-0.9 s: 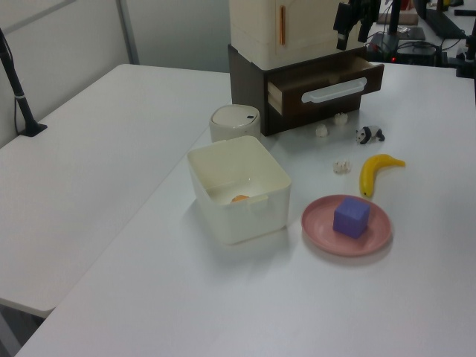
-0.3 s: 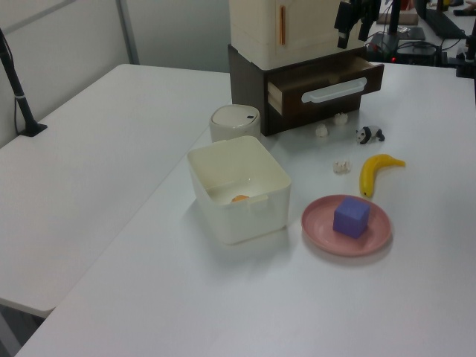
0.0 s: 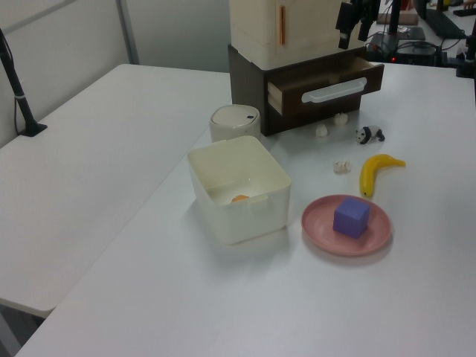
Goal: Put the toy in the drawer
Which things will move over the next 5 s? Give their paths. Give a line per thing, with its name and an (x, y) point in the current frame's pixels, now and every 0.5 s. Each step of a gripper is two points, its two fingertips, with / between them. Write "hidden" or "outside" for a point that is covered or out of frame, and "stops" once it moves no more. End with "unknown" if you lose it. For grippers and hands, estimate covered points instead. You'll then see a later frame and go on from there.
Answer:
black and white panda toy: (370, 135) (370, 135) (370, 135) (370, 135) (370, 135) (370, 135) (370, 135) (369, 135) (366, 134) (353, 132) (348, 115)
gripper: (362, 41)/(343, 48) (377, 47)/(359, 58) (389, 67)/(374, 83) (384, 93)/(373, 112) (382, 95)/(377, 119) (377, 105)/(375, 130) (377, 116)/(377, 140) (375, 126)/(375, 140) (373, 127)/(373, 136) (358, 126)/(359, 135) (356, 109)/(354, 117)

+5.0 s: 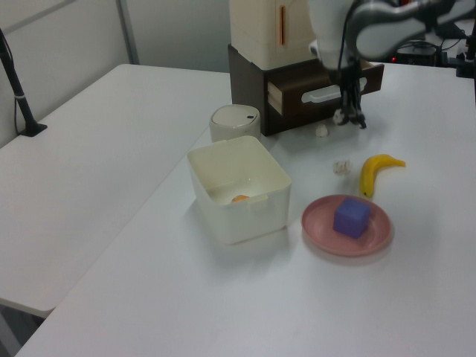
black and white panda toy: (349, 118) (343, 74) (338, 51) (334, 53) (329, 68) (327, 79) stops
gripper: (357, 111)/(355, 119) (354, 72)/(348, 77) (347, 51)/(338, 55) (342, 52)/(333, 55) (345, 50)/(330, 55) (353, 44)/(326, 52) (363, 39)/(335, 47) (385, 24)/(359, 35) (383, 25)/(362, 38) (378, 27)/(363, 39) (379, 27)/(363, 38)

